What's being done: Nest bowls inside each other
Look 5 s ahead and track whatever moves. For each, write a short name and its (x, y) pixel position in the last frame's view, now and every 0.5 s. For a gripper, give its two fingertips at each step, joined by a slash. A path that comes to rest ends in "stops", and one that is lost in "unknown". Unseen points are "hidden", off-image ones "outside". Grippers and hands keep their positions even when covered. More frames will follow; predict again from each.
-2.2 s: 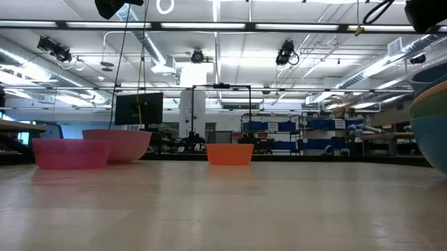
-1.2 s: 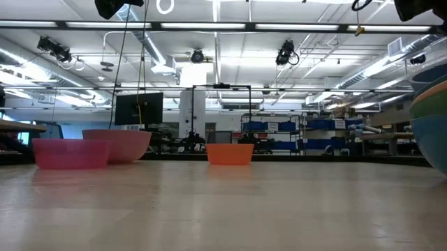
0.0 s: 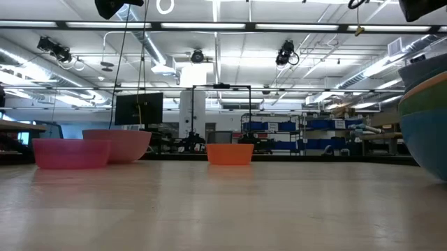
light pink bowl: (117, 146) (117, 146) (117, 146) (117, 146) (117, 146) (118, 146) (130, 140) (168, 112) (233, 33) (325, 6) (353, 14)
robot's left gripper: (144, 5)/(143, 1) (144, 7)/(143, 3) (134, 46)/(134, 44) (125, 84)/(126, 85) (122, 117)/(122, 116) (116, 138)/(115, 137) (123, 143)/(123, 143) (168, 105)/(168, 105) (226, 9)/(226, 9) outside outside
robot's right gripper: outside outside (411, 56)/(414, 60) (364, 40)/(369, 43) (351, 33)/(356, 37) (350, 33)/(355, 37) (350, 33)/(355, 37) (344, 41)/(350, 43) (339, 36)/(345, 37) (333, 21)/(339, 23) outside/(331, 0)

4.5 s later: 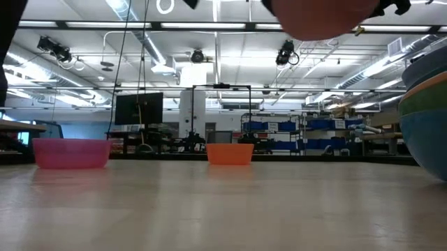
light pink bowl: (325, 6) (353, 14) (381, 22) (390, 29) (388, 33) (391, 34) (400, 37) (409, 40) (424, 46) (436, 50) (437, 50)
robot's left gripper: outside outside outside outside outside outside outside outside outside outside (415, 6)/outside
robot's right gripper: (333, 21)/(339, 23) outside/(331, 0) outside outside outside outside outside outside stops

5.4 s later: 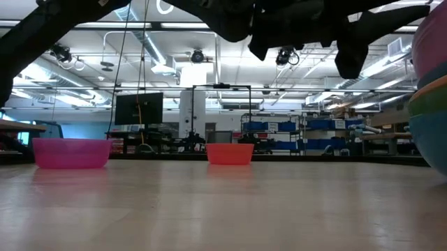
light pink bowl: (442, 50) (442, 50) (442, 50) (442, 51) (442, 58) (442, 66) stops
robot's left gripper: (434, 6)/outside (438, 4)/outside outside outside (442, 28)/outside outside (250, 20)/(249, 8) outside (116, 1)/outside (70, 59)/(66, 53) outside
robot's right gripper: outside outside outside outside outside outside outside outside (315, 14)/(318, 15) (319, 56)/(321, 56) (317, 61)/(320, 63)

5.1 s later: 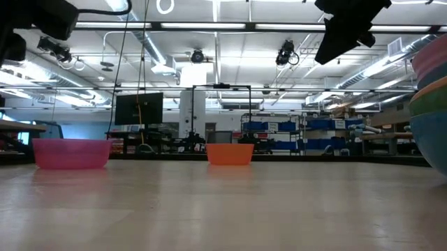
cream white bowl: hidden hidden hidden hidden (157, 66) (280, 18) (344, 7) (403, 6) (412, 23) (411, 27) (401, 24)
robot's left gripper: outside outside outside outside (168, 46)/(168, 46) outside outside outside outside outside outside
robot's right gripper: (317, 61)/(320, 63) (317, 61)/(321, 63) (316, 59)/(320, 62) (315, 58)/(320, 61) (317, 57)/(321, 58) (319, 18)/(324, 20) (322, 15)/(327, 18) (316, 23)/(321, 25) stops

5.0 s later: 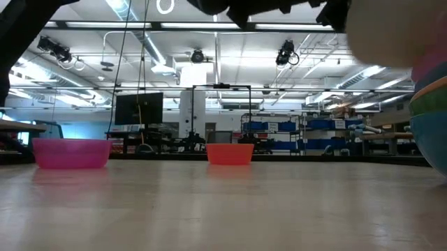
cream white bowl: (401, 24) (402, 19) (405, 13) (416, 29) (439, 40) (438, 44) (437, 47) (444, 38) stops
robot's left gripper: outside outside outside outside outside (388, 2)/outside outside (190, 0)/outside outside outside (129, 5)/(130, 2)
robot's right gripper: (317, 21)/(322, 24) (318, 22)/(322, 24) (318, 23)/(322, 25) (318, 23)/(322, 25) (320, 28)/(324, 30) (337, 52)/(341, 54) (369, 65)/(371, 69) (417, 46)/(417, 54) (350, 52)/(352, 57) (250, 85)/(253, 87) (221, 126)/(225, 126)

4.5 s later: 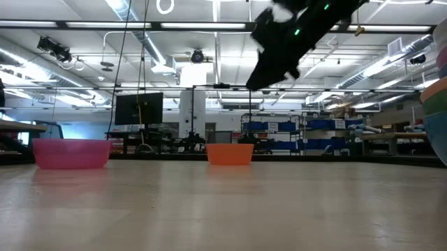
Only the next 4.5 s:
translucent orange bowl: (230, 154) (230, 154) (230, 154) (230, 154) (230, 153) (246, 128) (270, 85) (362, 8) (437, 1) hidden
robot's left gripper: outside (129, 5)/(130, 2) (128, 27)/(128, 26) (128, 25)/(129, 24) (131, 23)/(132, 21) (132, 23)/(133, 21) (132, 23)/(133, 21) (133, 22)/(134, 20) (138, 19)/(139, 17) (143, 17)/(144, 14)
robot's right gripper: (250, 85)/(253, 87) (221, 126)/(225, 126) (222, 131)/(224, 130) (230, 138)/(233, 136) (233, 151)/(236, 149) (235, 156)/(235, 156) (257, 89)/(257, 89) outside outside outside

